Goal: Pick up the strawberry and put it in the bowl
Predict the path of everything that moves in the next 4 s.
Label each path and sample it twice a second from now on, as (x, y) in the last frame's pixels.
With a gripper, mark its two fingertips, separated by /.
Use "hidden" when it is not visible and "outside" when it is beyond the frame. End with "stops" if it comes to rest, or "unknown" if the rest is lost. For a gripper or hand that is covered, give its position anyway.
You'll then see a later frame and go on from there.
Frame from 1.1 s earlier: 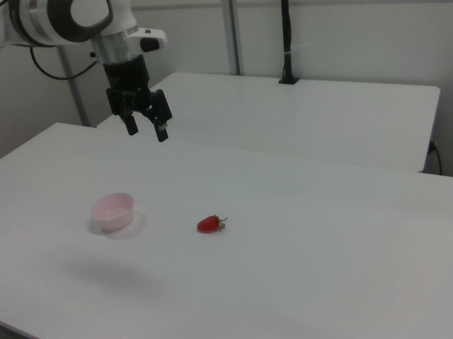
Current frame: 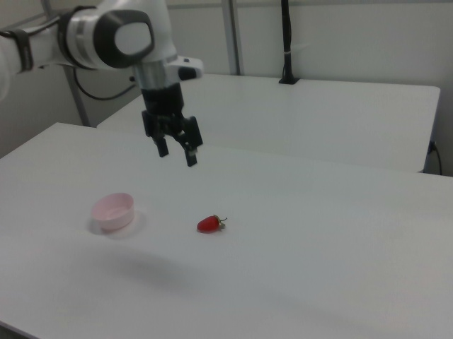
red strawberry: (210, 224) (210, 224) (210, 224) (206, 222) (179, 204) (134, 195) (109, 198) (109, 205) (110, 213)
black robot gripper: (163, 155)/(192, 165) (198, 187)/(222, 200) (205, 204)/(221, 220) (207, 213)/(216, 224) (180, 199)/(189, 206) (134, 191)/(144, 196) (110, 183)/(124, 188) (113, 169)/(134, 174) (116, 155)/(144, 159)

